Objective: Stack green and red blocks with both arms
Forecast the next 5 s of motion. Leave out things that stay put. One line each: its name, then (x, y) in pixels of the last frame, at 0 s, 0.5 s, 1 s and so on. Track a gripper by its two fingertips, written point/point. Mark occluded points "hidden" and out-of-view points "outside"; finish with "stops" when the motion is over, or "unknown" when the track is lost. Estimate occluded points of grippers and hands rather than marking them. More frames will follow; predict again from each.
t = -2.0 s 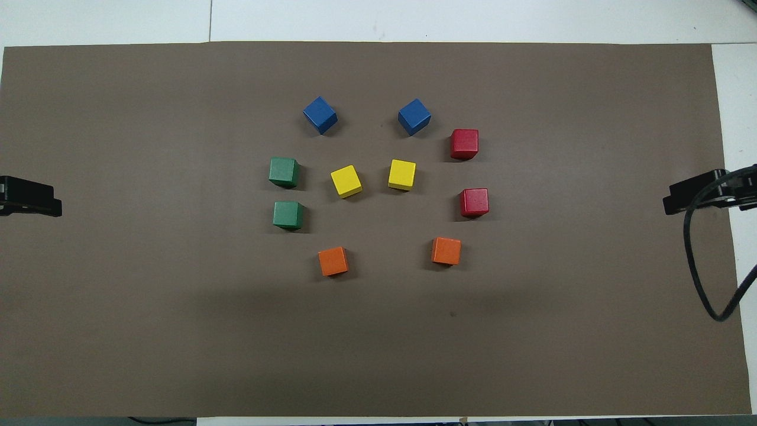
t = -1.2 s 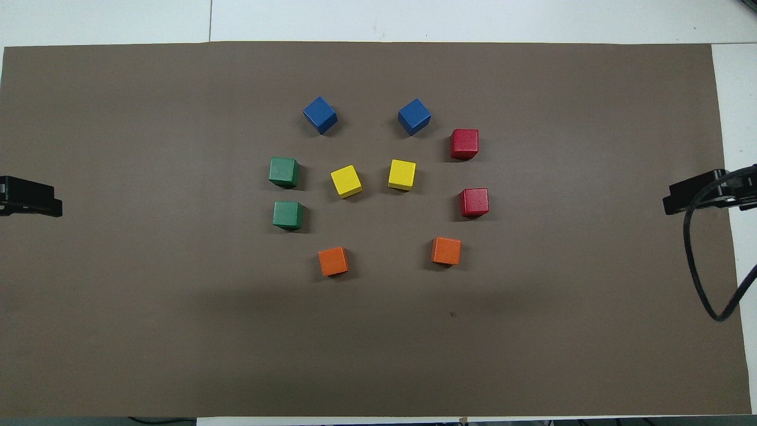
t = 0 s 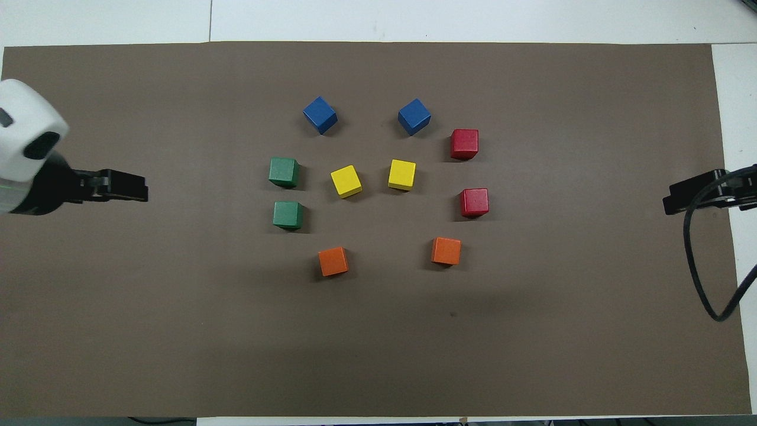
green block: (287, 214) (287, 214) (287, 214) (287, 214) (287, 214) (287, 214) (288, 215) (254, 198) (176, 187) (82, 199) (77, 223)
robot's left gripper: (138, 192)/(76, 195) (248, 198)/(198, 195) (284, 199)/(239, 196) (300, 204)/(258, 203) (303, 206)/(261, 205) (302, 208)/(264, 208) (301, 212)/(278, 212) (290, 204)/(265, 205) (196, 173)/(166, 179) (97, 195)/(67, 196) (90, 221)/(64, 222)

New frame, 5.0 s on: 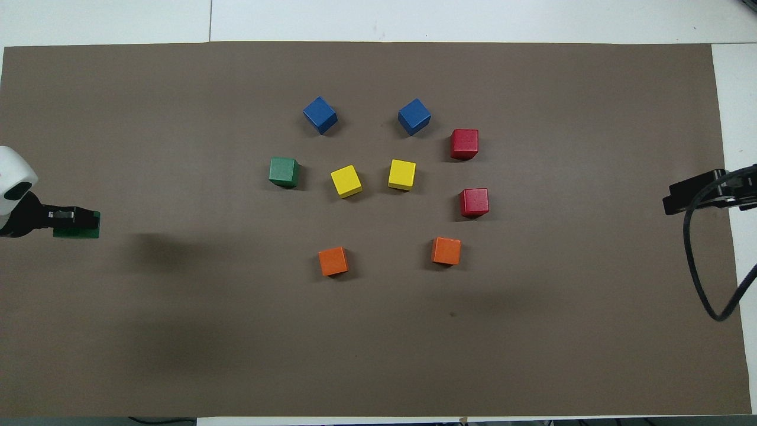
green block: (77, 224) (94, 233) (104, 234) (111, 233) stops
robot's left gripper: (91, 222)/(64, 223) (106, 231)/(81, 232) (115, 231)/(91, 233) (121, 230)/(98, 232) (123, 229)/(99, 231) (124, 220)/(82, 223) (129, 167)/(79, 160) (229, 157)/(183, 146) (277, 161)/(236, 148) (294, 171)/(256, 158) (297, 175)/(259, 163)

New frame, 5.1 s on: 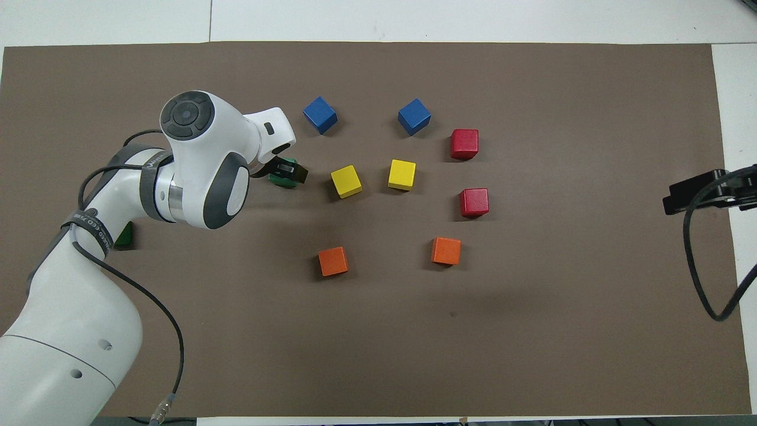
green block: (283, 172) (283, 172) (282, 172) (270, 172) (204, 162) (108, 180) (70, 202) (75, 221) (89, 221) stops
robot's left gripper: (297, 175)/(259, 163) (298, 174)/(261, 162) (295, 175)/(272, 168) (291, 173)/(269, 168) (216, 157)/(188, 155) (126, 173)/(96, 174) (70, 204)/(40, 206) (87, 221)/(59, 224) (101, 216)/(75, 220) stops

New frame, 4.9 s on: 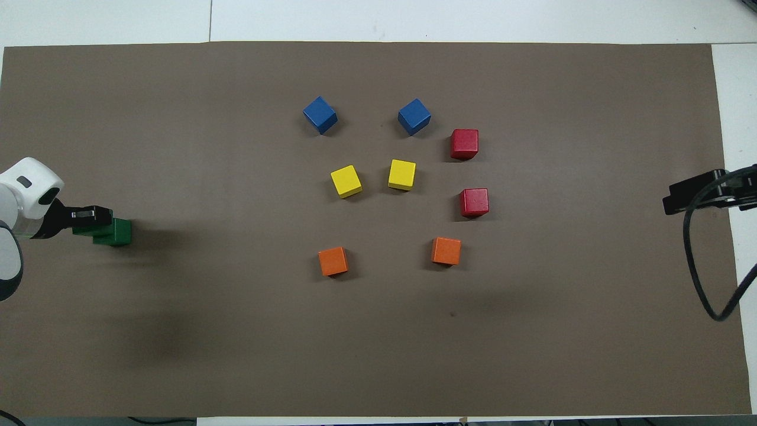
robot's left gripper: (105, 218)/(79, 222) (105, 223)/(79, 225) (107, 227)/(79, 229) (117, 232)/(74, 235) (92, 208)/(45, 210) (74, 181)/(20, 182) (55, 180)/outside (57, 194)/outside (42, 201)/outside (32, 209)/outside (40, 212)/outside

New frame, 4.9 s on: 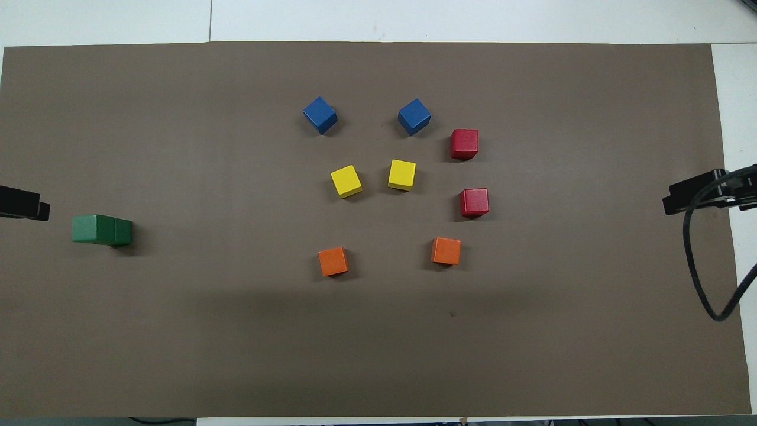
robot's left gripper: (39, 212)/outside (46, 212)/outside (46, 212)/outside (47, 212)/outside (47, 212)/outside (48, 212)/outside (47, 211)/outside (46, 210)/outside (46, 210)/outside (44, 210)/outside (16, 212)/outside

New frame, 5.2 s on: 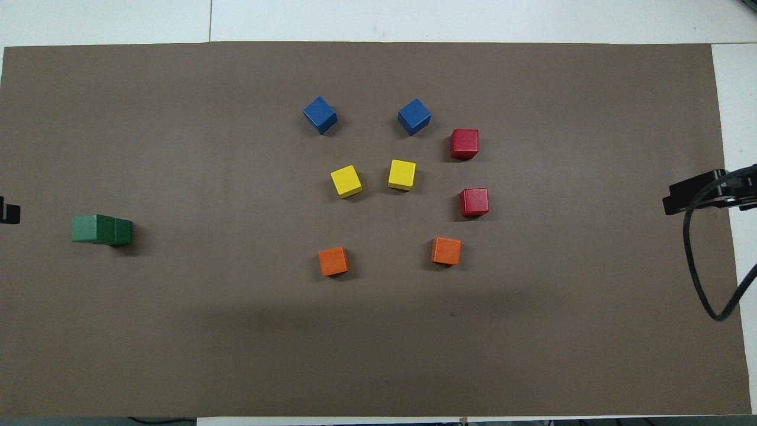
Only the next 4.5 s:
robot's left gripper: (9, 214)/outside outside outside outside outside (4, 259)/outside (8, 271)/outside (12, 295)/outside stops

